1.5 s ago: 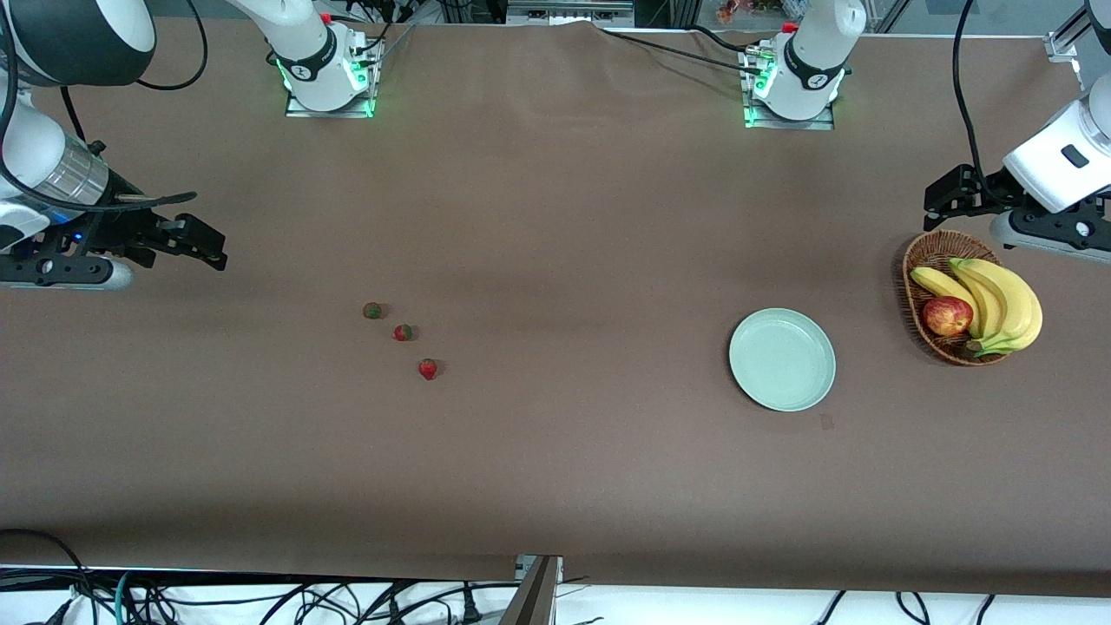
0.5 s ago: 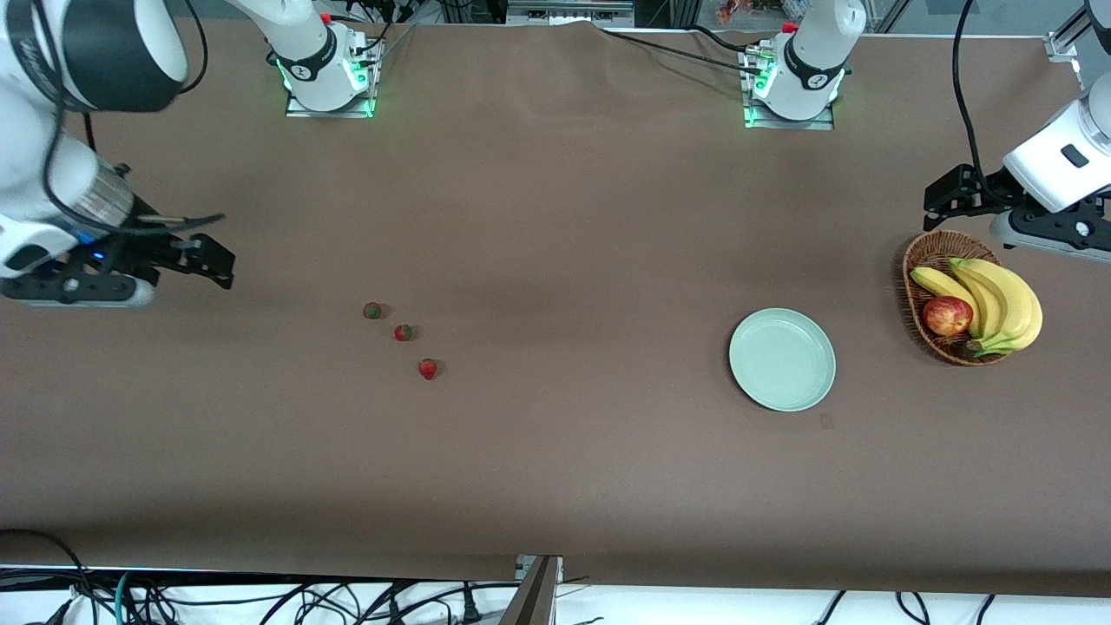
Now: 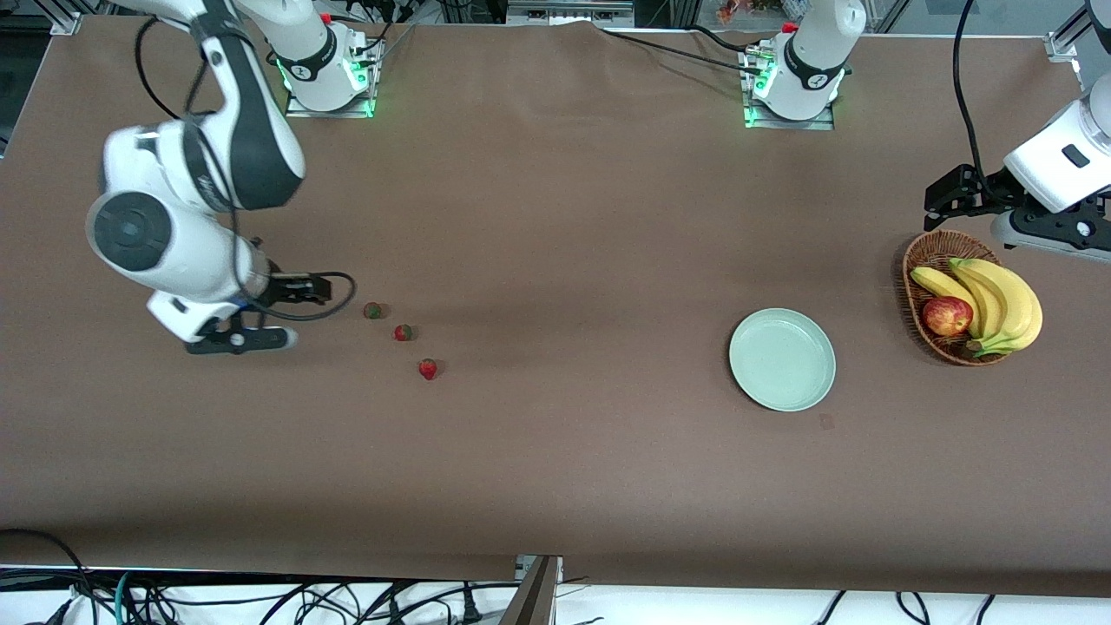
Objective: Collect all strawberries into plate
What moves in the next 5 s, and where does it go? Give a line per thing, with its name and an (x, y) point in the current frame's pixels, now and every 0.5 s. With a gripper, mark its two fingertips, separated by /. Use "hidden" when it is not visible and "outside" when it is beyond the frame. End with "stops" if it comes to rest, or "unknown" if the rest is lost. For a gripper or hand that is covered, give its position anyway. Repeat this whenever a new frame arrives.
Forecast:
dark leafy strawberry: (372, 311) (372, 311) (372, 311) (372, 311) hidden hidden hidden (635, 314) stops
robot's left gripper: (928, 227)/(1002, 242) (928, 227)/(1001, 242) (928, 227)/(1001, 242) (928, 227)/(1001, 242) (928, 227)/(1002, 242) (928, 227)/(1002, 242) (930, 227)/(1003, 242) (930, 227)/(1004, 242) (930, 227)/(1003, 242) (898, 227)/(964, 244) (749, 301)/(801, 314)
robot's right gripper: (265, 304)/(322, 300) (330, 303)/(376, 299) (343, 307)/(381, 302) (362, 309)/(382, 307) (377, 315)/(393, 314) (485, 314)/(501, 316) (615, 313)/(629, 318) (630, 310)/(647, 316) (560, 319)/(604, 337) (419, 342)/(471, 344) (388, 334)/(432, 332)

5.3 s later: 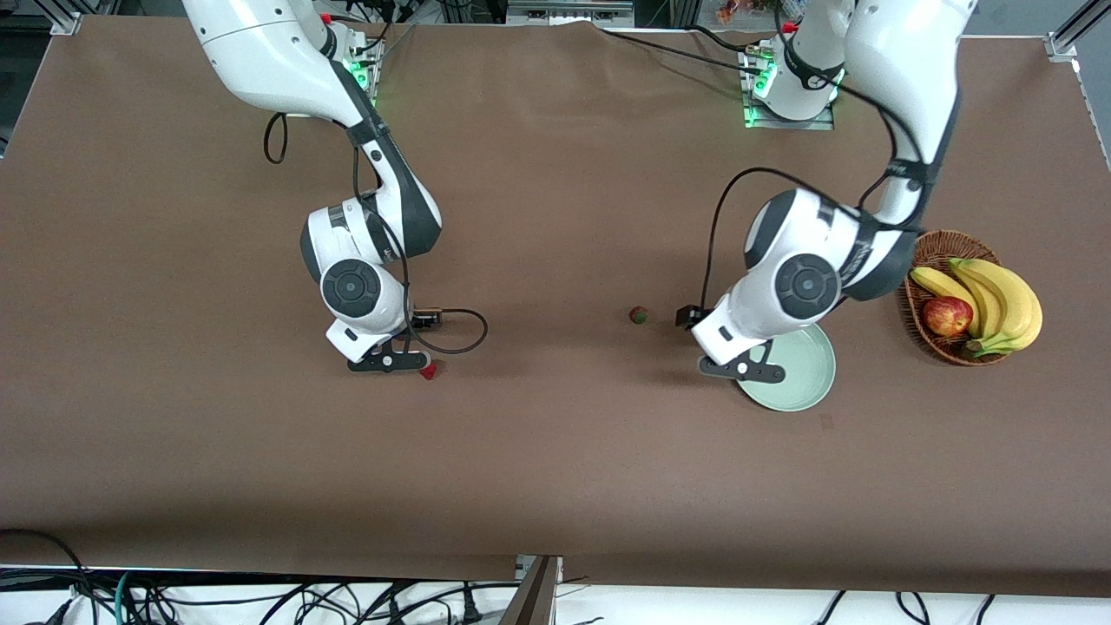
dark leafy strawberry: (637, 314) hidden hidden hidden hidden hidden hidden hidden hidden (790, 366) (790, 366)
red strawberry with green top: hidden hidden hidden hidden hidden hidden hidden (622, 324) (609, 335) (599, 344) hidden
robot's left gripper: (687, 327)/(736, 334) (617, 326)/(662, 326) (621, 317)/(655, 317) (640, 318)/(656, 317) (725, 348)/(743, 350) (763, 364)/(780, 368) (756, 364)/(795, 374) (746, 349)/(794, 360) (720, 346)/(768, 349) (633, 370)/(677, 366) (578, 349)/(623, 349)
robot's right gripper: (387, 326)/(426, 325) (383, 329)/(418, 328) (391, 330)/(412, 329) (393, 331)/(408, 330) (396, 335)/(411, 334) (453, 324)/(468, 326) (572, 318)/(585, 323) (624, 318)/(637, 325) (522, 334)/(561, 351) (407, 357)/(451, 359) (391, 370)/(430, 369)

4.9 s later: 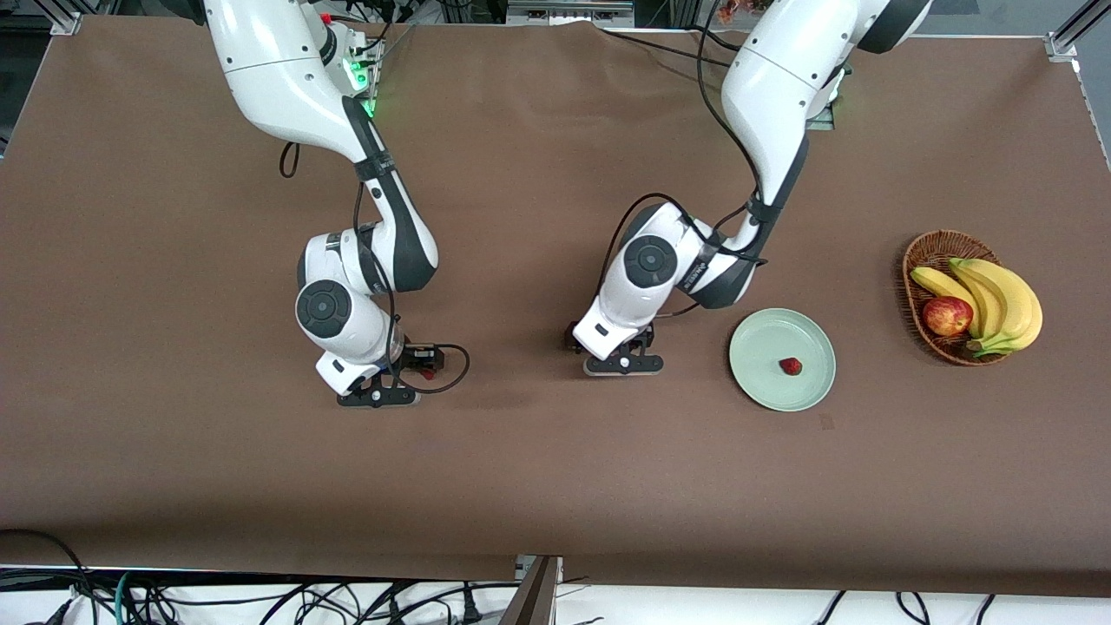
bright red strawberry: (427, 368) (427, 368) (427, 368) (427, 368) (427, 368) hidden hidden (634, 344) (634, 344) hidden hidden
robot's left gripper: (579, 350)/(624, 349) (579, 342)/(610, 343) (600, 350)/(616, 350) (705, 357)/(722, 360) (754, 359)/(770, 366) (745, 354)/(780, 370) (735, 357)/(782, 376) (719, 352)/(762, 364) (685, 348)/(729, 357) (613, 349)/(658, 351) (614, 345)/(649, 347)
robot's right gripper: (392, 370)/(432, 368) (401, 373)/(436, 371) (408, 373)/(437, 372) (412, 372)/(435, 371) (418, 372)/(434, 371) (489, 356)/(504, 359) (593, 340)/(605, 347) (607, 338)/(626, 351) (472, 359)/(515, 379) (347, 345)/(401, 352) (213, 251)/(275, 252)

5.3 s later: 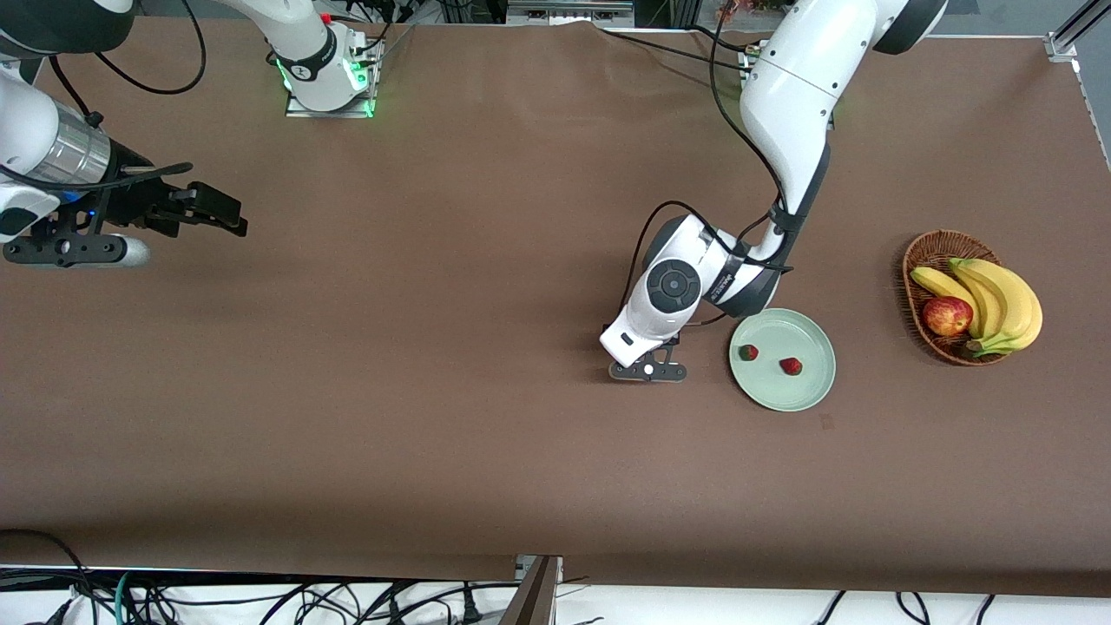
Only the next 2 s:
robot's left gripper: (624, 346)/(641, 347) (664, 352)/(680, 354) (757, 357)/(785, 368) (750, 349)/(798, 370) (816, 286)/(880, 302)
robot's right gripper: (181, 231)/(243, 231) (164, 211)/(229, 210) (145, 213)/(215, 213) (142, 219)/(212, 219) (139, 230)/(210, 230)

